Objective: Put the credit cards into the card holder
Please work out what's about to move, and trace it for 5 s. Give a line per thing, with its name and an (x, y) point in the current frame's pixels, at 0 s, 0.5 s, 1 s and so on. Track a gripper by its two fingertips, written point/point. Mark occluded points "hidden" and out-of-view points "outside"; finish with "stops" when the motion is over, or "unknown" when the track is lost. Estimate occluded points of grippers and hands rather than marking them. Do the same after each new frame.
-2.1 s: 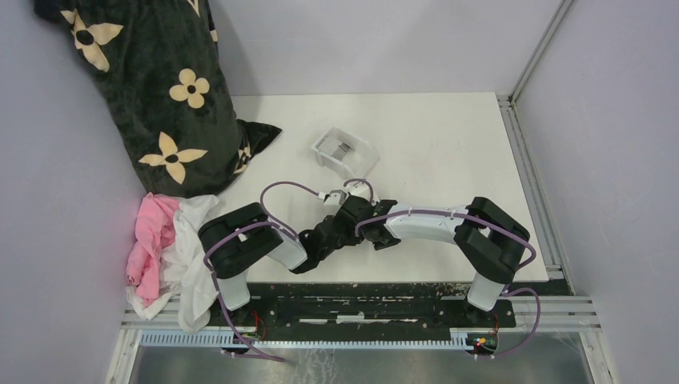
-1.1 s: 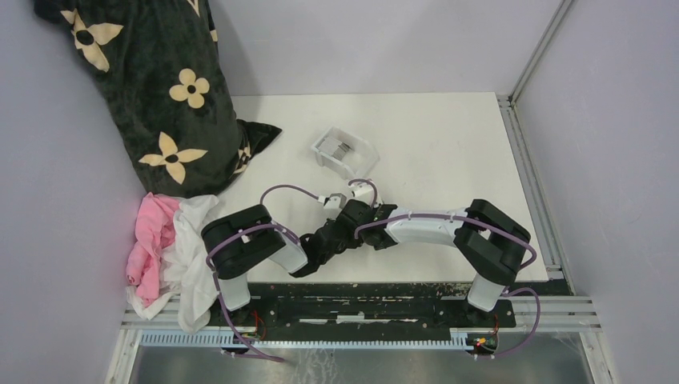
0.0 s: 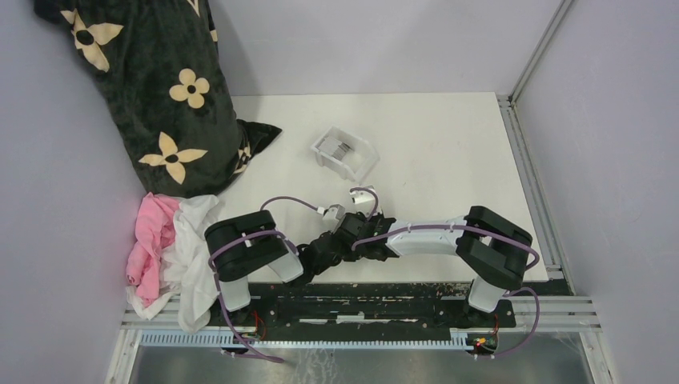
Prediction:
robot's left gripper: (370, 242)/(372, 242) (369, 245)/(371, 245) (355, 233)/(359, 233) (356, 229)/(361, 229) (364, 226)/(368, 226) stops
robot's right gripper: (375, 230)/(379, 228) (371, 235)/(375, 233) (371, 232)/(380, 228) (400, 220)/(411, 220) (397, 220)/(407, 222) (396, 217)/(405, 220) (394, 221)/(403, 225) (398, 213)/(407, 217) (401, 223)/(410, 227) stops

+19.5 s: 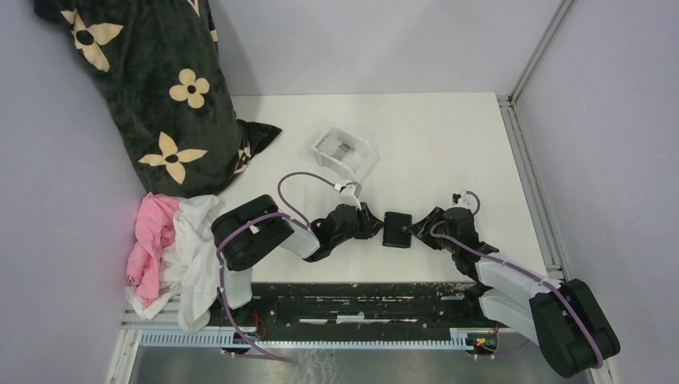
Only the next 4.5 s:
robot's left gripper: (380, 224)/(383, 224) (380, 224)/(383, 224) (381, 224)/(384, 224) (383, 223)/(386, 223) (384, 223)/(387, 223) (385, 224)/(388, 224) (381, 227)/(386, 227) (379, 235)/(384, 236) (379, 237)/(384, 238) (384, 246)/(388, 247)
robot's right gripper: (410, 227)/(416, 231) (409, 226)/(415, 230) (408, 226)/(414, 230) (408, 227)/(414, 231) (408, 228)/(414, 232) (408, 229)/(414, 233) (412, 232)/(420, 236) (415, 220)/(427, 223) (424, 223)/(436, 225) (427, 226)/(427, 226)

